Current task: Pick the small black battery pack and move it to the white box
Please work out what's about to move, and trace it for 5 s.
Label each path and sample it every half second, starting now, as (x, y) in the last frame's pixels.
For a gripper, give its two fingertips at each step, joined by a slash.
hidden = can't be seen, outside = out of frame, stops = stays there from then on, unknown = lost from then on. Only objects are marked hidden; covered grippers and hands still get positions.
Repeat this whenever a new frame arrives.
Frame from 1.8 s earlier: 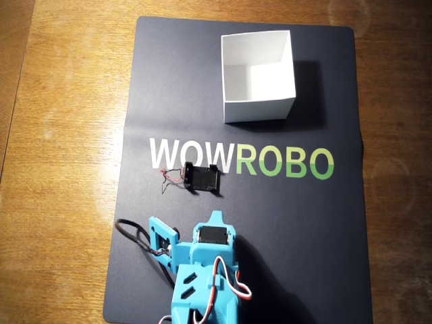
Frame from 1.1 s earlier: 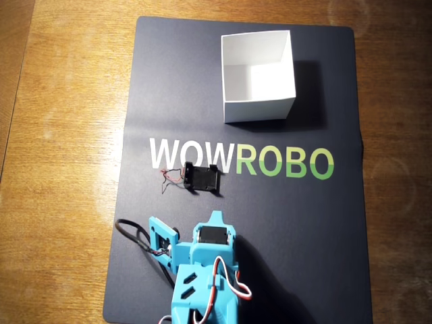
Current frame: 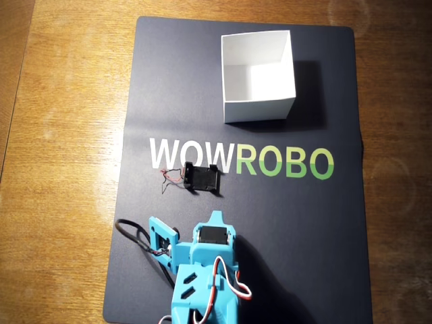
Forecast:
blue robot gripper: (217, 211)/(217, 216) (217, 211)/(217, 216) (217, 211)/(217, 216) (213, 211)/(214, 216) (207, 195)/(207, 200) (193, 175)/(193, 180) (190, 170)/(190, 175) (195, 167)/(192, 182) (197, 162)/(192, 190) (198, 161)/(193, 193) (199, 162)/(194, 194)

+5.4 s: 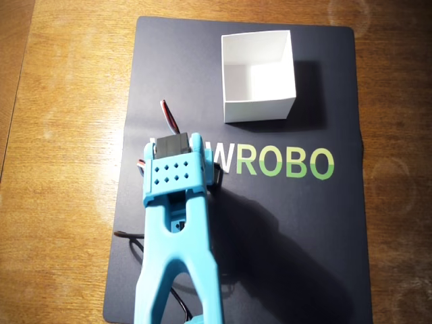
black battery pack with wires: (204, 177) (214, 176) (218, 178) (219, 178) (219, 178) (218, 176) (223, 173) (225, 173) (227, 174) (230, 179) (233, 150)
blue robot gripper: (200, 163)/(196, 195) (205, 164)/(200, 194) (207, 157)/(200, 189) (208, 151)/(197, 185) (215, 155)/(202, 187) (224, 160)/(210, 189) (227, 158)/(212, 187) (227, 158)/(213, 186) (228, 162)/(216, 188) (228, 168)/(219, 191) (231, 138)/(223, 160)

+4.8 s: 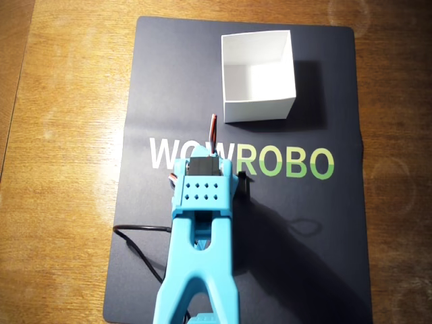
black battery pack with wires: (231, 183) (236, 100) (240, 17) (263, 62) (261, 74) hidden hidden (247, 78) stops
blue robot gripper: (228, 172)/(221, 193) (235, 87)/(227, 111) (242, 3)/(234, 30) (266, 49)/(254, 72) (264, 61)/(252, 84) (264, 61)/(244, 90) (247, 83)/(236, 114) (222, 152)/(223, 178) (223, 172)/(223, 197) (221, 202)/(220, 220) (218, 221)/(218, 231)

